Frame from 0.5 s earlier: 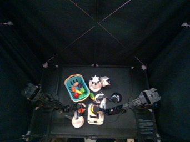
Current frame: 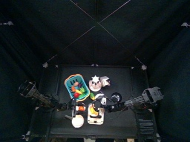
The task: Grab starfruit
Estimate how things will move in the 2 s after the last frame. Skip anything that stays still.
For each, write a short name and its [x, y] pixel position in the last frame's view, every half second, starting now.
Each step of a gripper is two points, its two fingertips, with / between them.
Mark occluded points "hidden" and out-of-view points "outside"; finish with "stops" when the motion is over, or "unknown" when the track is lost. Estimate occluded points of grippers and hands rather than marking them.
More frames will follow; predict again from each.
robot's left gripper: [85, 105]/[84, 112] [81, 91]/[82, 97] [78, 84]/[79, 91] [77, 84]/[79, 90] [82, 85]/[82, 92]
robot's right gripper: [94, 109]/[96, 102] [97, 108]/[98, 101] [97, 107]/[99, 100] [98, 102]/[100, 96] [99, 102]/[101, 95]

